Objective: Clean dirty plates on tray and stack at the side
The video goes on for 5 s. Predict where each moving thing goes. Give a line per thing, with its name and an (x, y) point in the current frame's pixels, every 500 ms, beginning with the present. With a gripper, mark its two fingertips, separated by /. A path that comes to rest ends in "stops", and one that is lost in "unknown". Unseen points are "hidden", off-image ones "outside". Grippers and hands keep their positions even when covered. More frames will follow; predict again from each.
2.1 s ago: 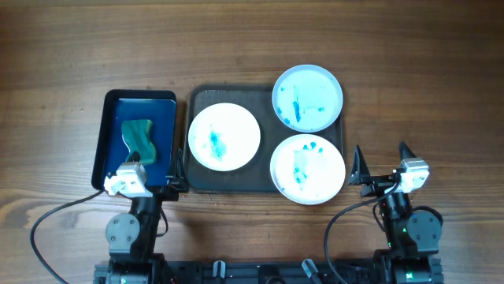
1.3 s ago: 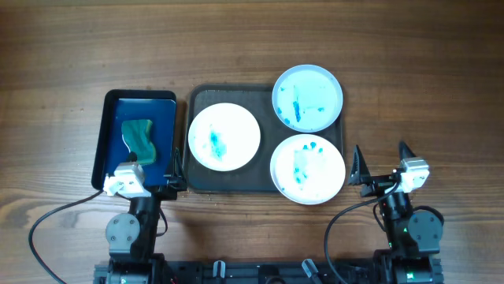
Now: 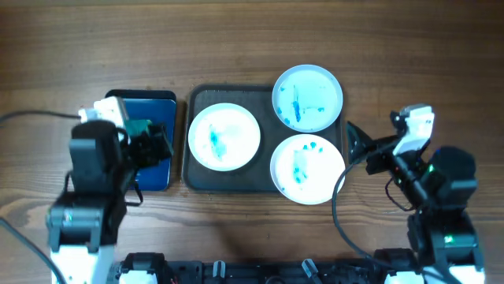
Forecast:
green sponge: (139, 141) (139, 141) (139, 143) (140, 145) (140, 148) (141, 151) (166, 146) (196, 139) (221, 140) (238, 135) (239, 137)
white plate with blue smear: (224, 136) (224, 136) (224, 136) (224, 136) (224, 136) (222, 136) (226, 136) (230, 136) (234, 135) (234, 129) (227, 131)
robot's left gripper: (117, 136)/(161, 124) (133, 128)/(175, 116) (124, 131)/(166, 116) (120, 140)/(158, 122) (114, 148)/(147, 131) (137, 145)/(151, 139) (149, 143)/(149, 143) (203, 117)/(203, 117) (219, 131)/(219, 131) (251, 133)/(251, 133) (230, 135)/(230, 135)
robot's right gripper: (347, 122)/(389, 113) (326, 110)/(354, 110) (268, 116)/(284, 116) (255, 129)/(264, 129) (257, 134)/(258, 134) (256, 133)/(256, 133) (256, 133)/(256, 133) (263, 137)/(263, 137) (268, 135)/(268, 135) (270, 133)/(270, 133) (258, 137)/(258, 137)

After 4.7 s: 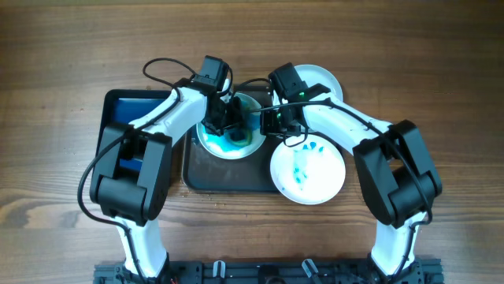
green sponge: (239, 133) (239, 140) (211, 130) (184, 119) (166, 115) (154, 117) (143, 119) (152, 117) (193, 111) (216, 113) (209, 131)
white plate with blue smear: (232, 126) (224, 135) (225, 134) (225, 134) (225, 132) (226, 130) (226, 127) (278, 106) (367, 118) (400, 137) (397, 138)
robot's left gripper: (238, 125)/(238, 125) (242, 136)/(242, 136) (210, 128)/(210, 128) (224, 120)/(224, 120) (144, 115)/(144, 115) (135, 111)/(136, 110) (135, 110)/(136, 110) (141, 107)/(141, 107) (202, 96)/(203, 96) (220, 98)/(220, 98) (212, 118)/(212, 118)
robot's right gripper: (266, 131)/(266, 131) (258, 137)/(258, 137) (257, 137)/(257, 137) (258, 137)/(258, 137) (269, 129)/(269, 129) (258, 101)/(258, 101) (256, 100)/(256, 100) (290, 94)/(290, 94) (433, 141)/(433, 141) (419, 154)/(428, 165) (383, 134)/(396, 143)

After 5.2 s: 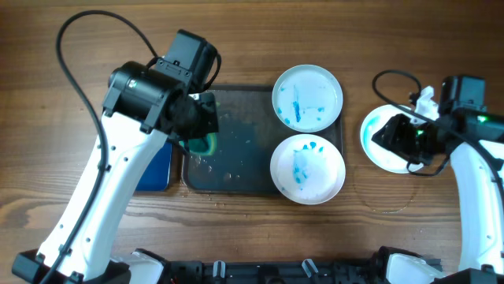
green sponge: (203, 142) (193, 139) (202, 132) (204, 130) (204, 130) (204, 130) (204, 130) (206, 132) (209, 132) (221, 133) (234, 134)
white plate with blue spots: (307, 169) (307, 169) (307, 169) (306, 168) (293, 165) (261, 156) (260, 151) (254, 149) (231, 141) (229, 140) (227, 139)
robot's left gripper: (199, 125)/(199, 125) (187, 125)/(188, 125) (197, 120)/(198, 120) (199, 118)/(200, 117) (199, 118)/(200, 118) (200, 118)/(200, 117) (200, 118)/(201, 118) (203, 120)/(203, 120) (205, 120)/(205, 120) (212, 145)/(213, 144) (247, 131)/(247, 131)
robot's right gripper: (374, 139)/(387, 146) (362, 161)/(374, 167) (341, 174)/(352, 178) (333, 176)/(342, 179) (335, 176)/(335, 176) (285, 149)/(285, 149) (286, 139)/(295, 139) (289, 148)/(297, 147) (261, 142)/(261, 142) stops

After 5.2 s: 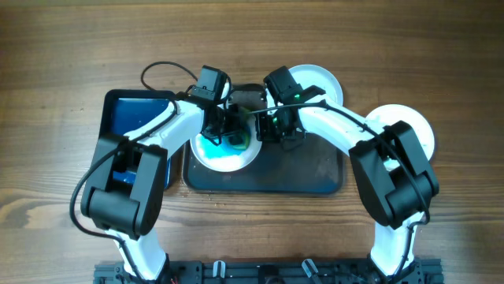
green sponge: (239, 135) (238, 147) (237, 160) (235, 158) (228, 139) (227, 134) (235, 136) (215, 137) (235, 142) (218, 138) (187, 131)
white plate with blue spots: (226, 139) (225, 146) (225, 153) (226, 146) (227, 127) (225, 128) (225, 135) (223, 135) stops
robot's left gripper: (238, 128)/(238, 128) (217, 142)/(218, 142) (231, 162)/(231, 162) (240, 157)/(241, 157) (219, 133)/(219, 133) (222, 114)/(222, 114) (242, 132)/(242, 132) (198, 134)/(198, 134) (242, 143)/(242, 143) (212, 125)/(212, 125) (176, 114)/(176, 114)

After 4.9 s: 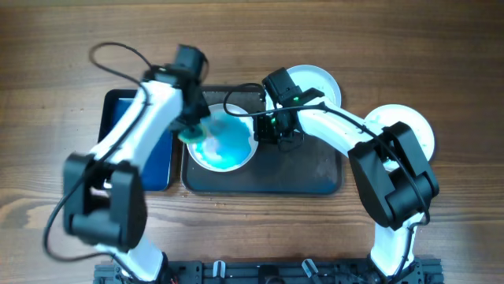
green sponge: (193, 132) (164, 127) stops
white plate with blue spots: (222, 137) (220, 144) (248, 127) (249, 112) (264, 111) (321, 119) (378, 127) (400, 132) (399, 134) stops
pale plate with blue streak: (306, 99) (306, 99) (306, 99) (306, 99) (306, 99) (306, 99) (306, 99) (306, 100) (306, 101) (306, 103) (294, 105)
robot's left gripper: (188, 120)/(188, 120) (159, 116)/(159, 116) stops
robot's right gripper: (257, 139)/(258, 139) (255, 145)/(255, 146) (282, 122)/(282, 122) (268, 111)/(269, 111) (258, 107)/(258, 107) (288, 107)/(288, 106) (427, 128)/(428, 128) (421, 144)/(436, 159) (341, 80)/(362, 84) (334, 95)/(341, 95) (334, 98)/(334, 98)

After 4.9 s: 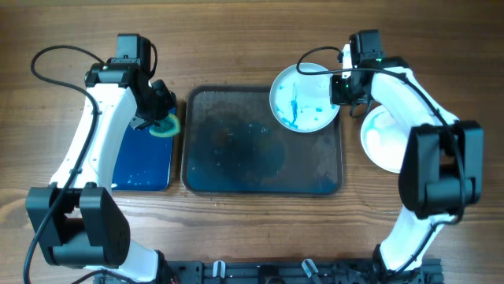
green sponge: (165, 125) (167, 126) (194, 129) (214, 135) (235, 141) (235, 135) (239, 135) (236, 143) (218, 142) (212, 135) (192, 131)
pale plate with blue streak: (305, 98) (252, 135) (248, 134) (247, 134) (246, 133) (241, 133) (239, 134) stops
robot's left gripper: (160, 114)/(161, 114) (163, 115)/(163, 115) (190, 118)/(190, 118) (217, 123)/(217, 123) (239, 136)/(239, 136) (256, 123)/(256, 123) (227, 137)/(227, 137) (248, 130)/(248, 130) (219, 141)/(219, 141) (252, 130)/(252, 130) (191, 121)/(191, 121)
robot's right gripper: (338, 96)/(339, 96) (285, 136)/(287, 136) (276, 133)/(283, 134) (277, 135)/(277, 135) (278, 135)/(278, 135) (277, 134)/(277, 134) (271, 136)/(271, 137) (273, 135)/(273, 135) (271, 136)/(271, 136) (275, 134)/(275, 135) (271, 136)/(271, 136)

